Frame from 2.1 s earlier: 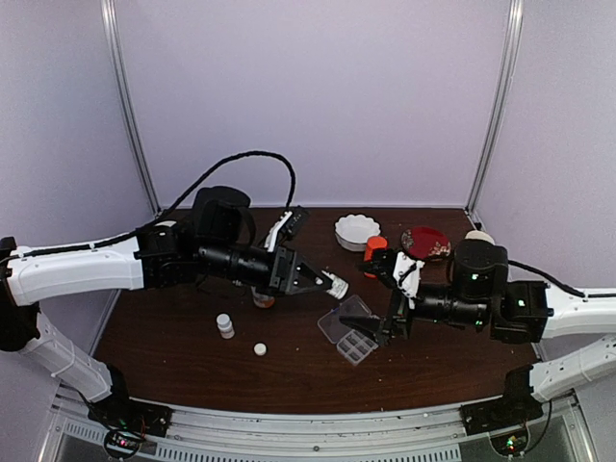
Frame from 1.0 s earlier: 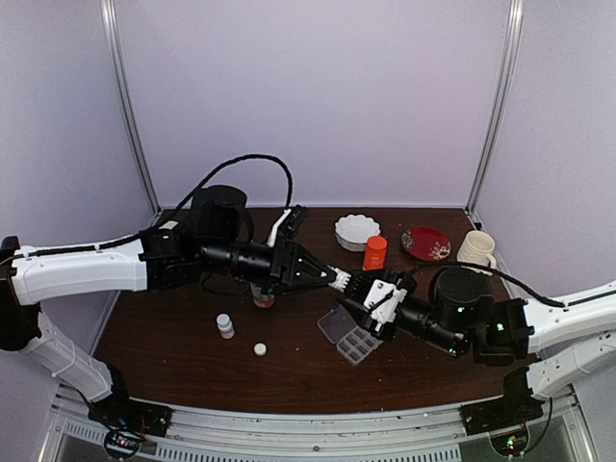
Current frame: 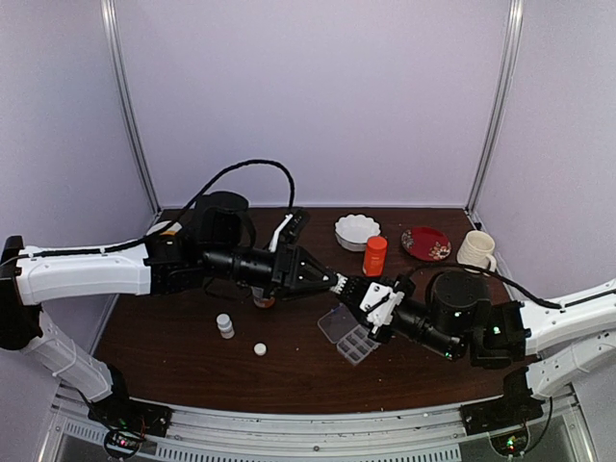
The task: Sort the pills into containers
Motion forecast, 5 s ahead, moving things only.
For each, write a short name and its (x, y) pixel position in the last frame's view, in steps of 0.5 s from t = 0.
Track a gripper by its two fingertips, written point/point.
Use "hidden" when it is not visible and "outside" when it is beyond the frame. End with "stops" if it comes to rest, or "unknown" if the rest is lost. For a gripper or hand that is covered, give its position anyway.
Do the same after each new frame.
white pill bottle: (342, 285) (370, 306) (374, 317) (378, 321) (382, 324) stops
robot's left gripper: (327, 287)/(336, 280) (299, 265)/(315, 261) (290, 288)/(310, 293) (296, 310)/(315, 318) (307, 322)/(324, 327) (311, 322)/(328, 327) (311, 324)/(328, 329) (315, 323)/(328, 326) (319, 323)/(326, 325) stops
robot's right gripper: (339, 295)/(348, 279) (369, 316)/(377, 302) (371, 325)/(377, 318) (386, 323)/(391, 320) (390, 328)/(395, 326) (384, 331)/(389, 331) stops

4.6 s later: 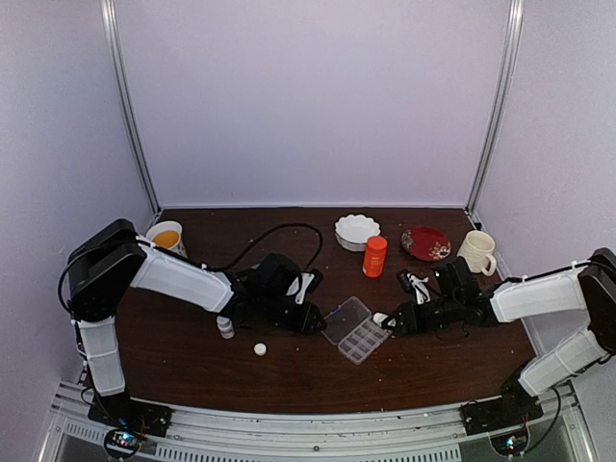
white pill bottle: (384, 321) (386, 321) (387, 321) (389, 321) (388, 322) (387, 322) (387, 322) (388, 319) (388, 318) (393, 313) (399, 295)
robot's left gripper: (319, 325)/(325, 326) (321, 324)/(327, 325) (321, 324)/(328, 326) (322, 324)/(329, 326) (322, 324)/(329, 326) (322, 324)/(329, 326) (322, 324)/(329, 326) (322, 324)/(329, 326) (318, 316)/(329, 318) (300, 318)/(312, 322) (273, 321)/(291, 327)
robot's right gripper: (383, 325)/(390, 324) (385, 326)/(392, 326) (387, 326)/(393, 326) (388, 325)/(394, 325) (387, 324)/(394, 324) (385, 323)/(392, 323) (387, 325)/(394, 325) (386, 325)/(393, 325) (386, 321)/(392, 320) (392, 330)/(398, 329) (395, 332)/(401, 331)

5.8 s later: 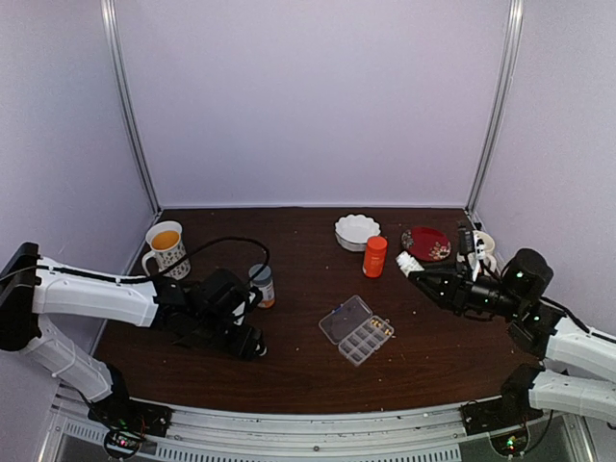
white pill bottle: (410, 266) (467, 222) (471, 214) (450, 229) (438, 243) (436, 250) (440, 254) (442, 257) stops
white bottle cap: (260, 349) (260, 349) hidden hidden hidden hidden hidden (338, 343) (334, 348) (330, 352) hidden
robot's left gripper: (240, 339)/(263, 350) (238, 343)/(260, 352) (247, 345)/(269, 355) (251, 347)/(263, 352) (267, 336)/(276, 340) (317, 318)/(326, 321) (339, 331)/(347, 334) (335, 341)/(345, 346) (329, 342)/(345, 350) (320, 340)/(339, 350) (317, 345)/(337, 357)
robot's right gripper: (410, 276)/(411, 270) (485, 225)/(483, 210) (463, 223)/(463, 207) (443, 243)/(445, 227) (428, 258)/(430, 244) (438, 265)/(440, 250) (439, 271)/(441, 257) (437, 271)/(440, 258) (439, 271)/(441, 258) stops

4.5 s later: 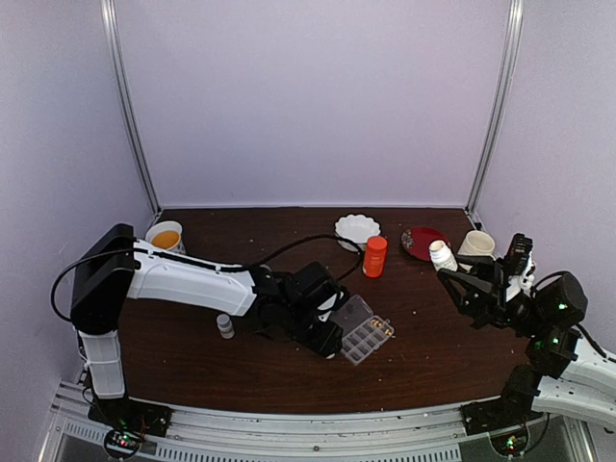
white pill bottle: (443, 257) (445, 259) (440, 266) (430, 276) (407, 279) (371, 269) (347, 264) (337, 266) hidden hidden hidden
robot's left gripper: (322, 339)/(340, 349) (317, 345)/(337, 358) (317, 347)/(335, 359) (313, 346)/(332, 358) (298, 285)/(326, 301) (312, 248)/(338, 264) (326, 256)/(347, 268) (335, 265)/(343, 270) (307, 285)/(316, 291) (300, 349)/(310, 355) (293, 351)/(313, 360)
robot's right gripper: (439, 272)/(441, 258) (441, 274)/(443, 261) (438, 276)/(440, 263) (427, 291)/(429, 279) (404, 299)/(405, 286) (365, 281)/(367, 266) (344, 280)/(347, 263) (335, 281)/(339, 264) (341, 311)/(356, 267) (361, 310)/(391, 287) (407, 305)/(428, 300)

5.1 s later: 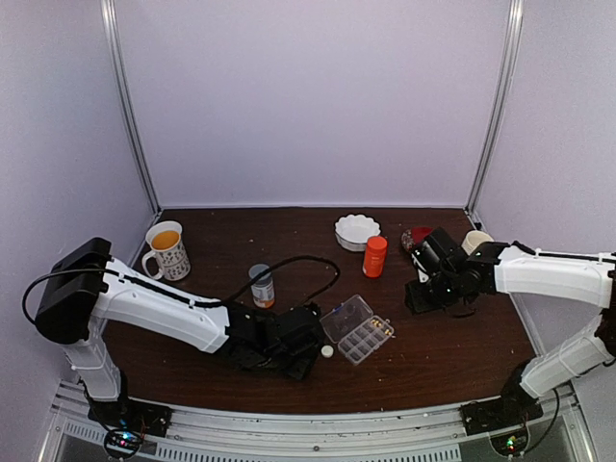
robot's left gripper: (292, 350)/(314, 360) (293, 339)/(317, 350) (288, 323)/(312, 335) (281, 328)/(305, 340) (280, 328)/(305, 340) (280, 328)/(304, 341) (279, 328)/(303, 340) (276, 328)/(300, 340) (276, 328)/(300, 340) (310, 326)/(334, 343) (313, 335)/(334, 353)
robot's right gripper: (408, 302)/(424, 299) (410, 314)/(420, 312) (410, 313)/(420, 311) (412, 313)/(420, 311) (413, 313)/(417, 313) (413, 313)/(416, 312) (399, 317)/(402, 316) (384, 327)/(387, 326) (380, 326)/(391, 321) (386, 301)/(401, 297) (410, 276)/(426, 274)

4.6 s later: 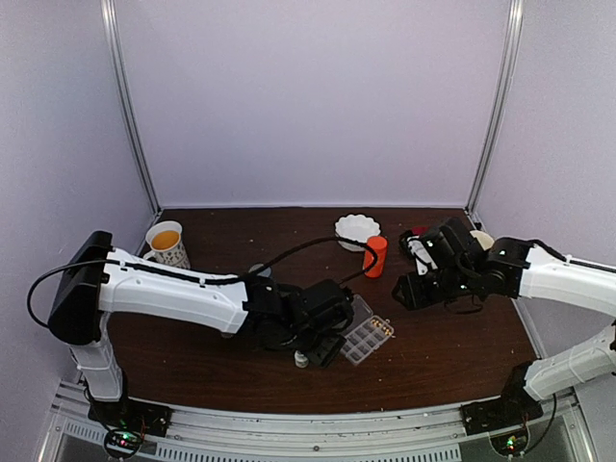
white bottle cap: hidden hidden hidden hidden hidden (324, 349) hidden hidden hidden (329, 287) (333, 289)
robot's left gripper: (313, 331)/(336, 349) (316, 337)/(336, 353) (321, 346)/(335, 358) (322, 346)/(332, 354) (322, 300)/(337, 309) (313, 324)/(337, 341) (321, 331)/(340, 346) (319, 343)/(333, 355) (319, 346)/(327, 353) (325, 307)/(334, 313) (331, 294)/(338, 295)
robot's right gripper: (394, 294)/(410, 290) (414, 273)/(430, 270) (419, 269)/(436, 267) (419, 269)/(435, 267) (394, 272)/(408, 267) (395, 270)/(408, 262) (401, 268)/(415, 261) (399, 270)/(413, 263) (399, 270)/(413, 263) (383, 291)/(397, 276) (364, 313)/(374, 280)

